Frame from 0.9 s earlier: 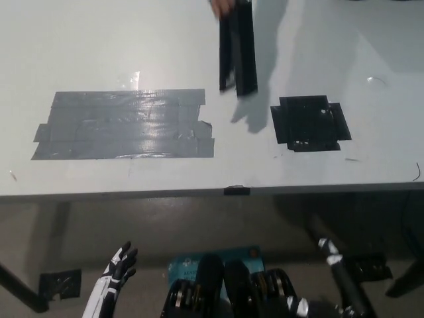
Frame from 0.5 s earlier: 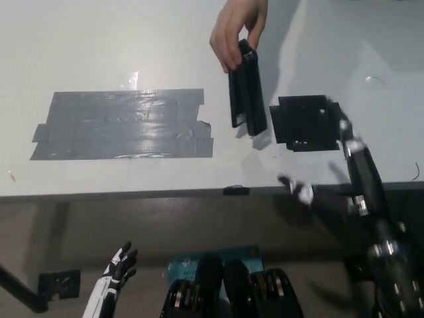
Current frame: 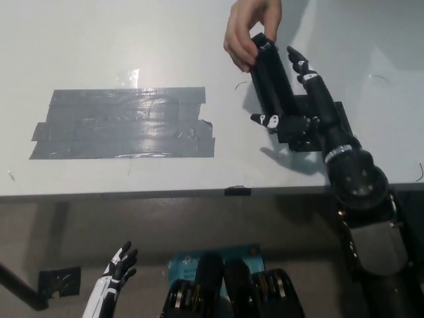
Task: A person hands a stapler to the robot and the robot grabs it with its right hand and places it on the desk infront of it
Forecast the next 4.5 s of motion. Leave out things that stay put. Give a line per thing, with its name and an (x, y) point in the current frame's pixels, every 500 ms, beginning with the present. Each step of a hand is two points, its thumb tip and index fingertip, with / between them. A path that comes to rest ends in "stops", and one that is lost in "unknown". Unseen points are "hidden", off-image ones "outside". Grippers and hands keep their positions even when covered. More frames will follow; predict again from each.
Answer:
black stapler: (276, 83) (278, 93) (280, 95) (268, 108) (258, 123) (256, 132) (231, 138) stops
left robot hand: (136, 270)/(130, 242) (135, 268)/(129, 240) (134, 267)/(129, 238) (136, 263)/(130, 235) (139, 260)/(132, 229) (141, 258)/(134, 228) (143, 256)/(136, 225) (144, 248)/(137, 218) (145, 252)/(139, 222) (145, 254)/(140, 225)
right robot hand: (252, 117)/(289, 47) (254, 102)/(283, 63) (255, 90)/(282, 62) (244, 103)/(268, 73) (236, 120)/(256, 90) (237, 122)/(252, 82) (233, 108)/(259, 45) (251, 94)/(295, 23) (278, 202)/(324, 141) (295, 266)/(341, 211)
human hand: (270, 42)/(256, 57) (276, 55)/(259, 64) (304, 34)/(292, 32) outside outside outside outside outside outside outside

